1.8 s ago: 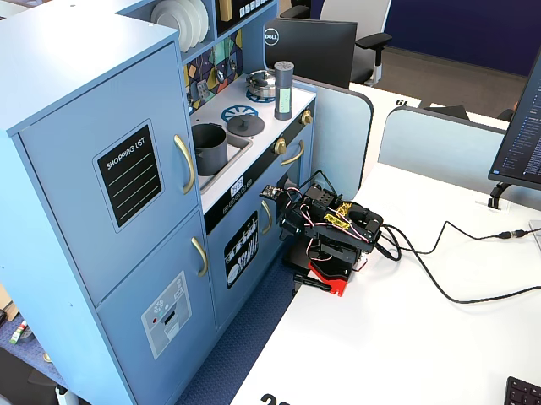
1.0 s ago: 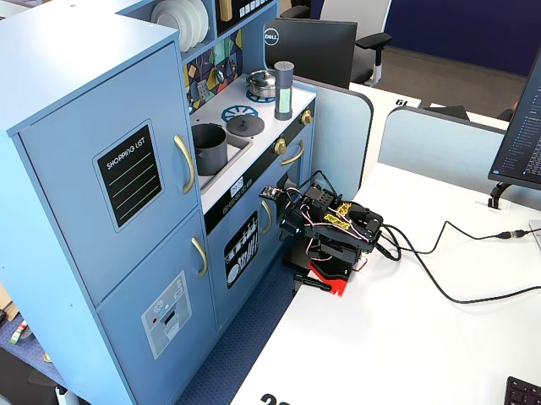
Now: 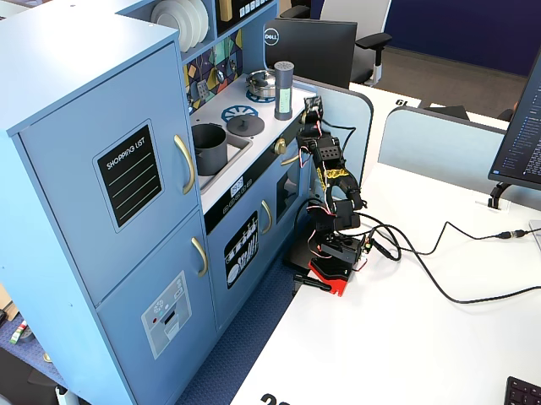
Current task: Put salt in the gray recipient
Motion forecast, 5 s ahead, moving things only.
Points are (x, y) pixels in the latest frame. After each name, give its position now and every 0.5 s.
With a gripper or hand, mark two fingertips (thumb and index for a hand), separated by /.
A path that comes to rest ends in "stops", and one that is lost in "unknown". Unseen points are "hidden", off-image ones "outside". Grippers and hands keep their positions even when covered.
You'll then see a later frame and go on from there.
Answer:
gray salt shaker with green label: (283, 90) (283, 90) (283, 90) (282, 89) (275, 85) (268, 80) (253, 80) (212, 95) (197, 103) (196, 102) (191, 104)
black robot gripper: (298, 135)/(303, 133) (286, 120)/(298, 118) (275, 105)/(294, 103) (265, 92)/(289, 89) (261, 83)/(283, 84) (257, 74)/(277, 79) (245, 69)/(260, 81) (206, 79)/(208, 107) (196, 90)/(189, 116) (195, 91)/(189, 116) (190, 93)/(184, 118)

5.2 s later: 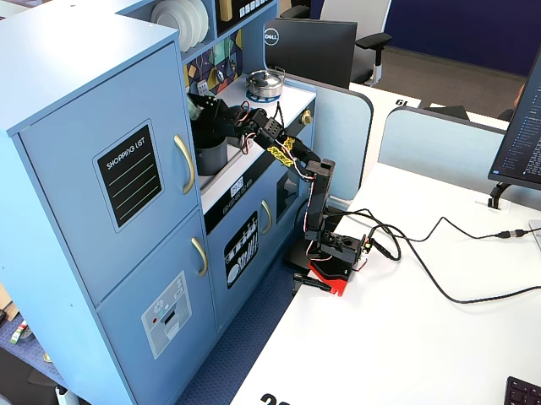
gray salt shaker with green label: (188, 105) (193, 111) (188, 110) (193, 102) (249, 73) (284, 70) (282, 81) (281, 86) (280, 89) stops
black headphones: hidden hidden hidden hidden hidden (489, 106) (480, 109) (467, 113) stops
black robot gripper: (188, 94)/(183, 118) (194, 100)/(187, 122) (187, 97)/(183, 121) (186, 86)/(190, 112) (237, 63)/(253, 77) (270, 65)/(292, 68) (269, 77)/(291, 78) (266, 82)/(289, 82) (261, 92)/(288, 89) (263, 105)/(290, 101) (286, 145)/(297, 145)
human hand: outside outside outside outside outside (509, 97)/(492, 96) (511, 95)/(496, 94) (515, 91)/(502, 91) outside outside outside

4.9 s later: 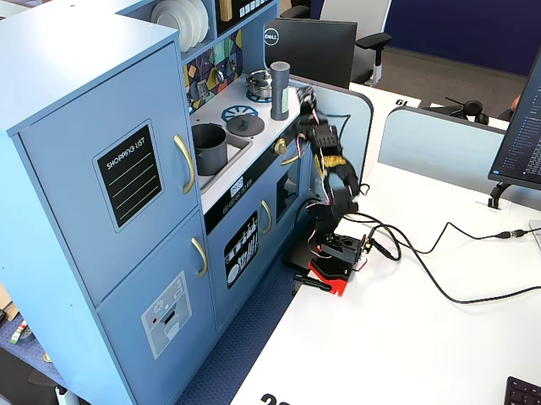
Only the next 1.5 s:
black robot gripper: (289, 128)/(302, 126) (271, 214)/(279, 221) (275, 240)/(280, 241) (278, 243)/(281, 242)

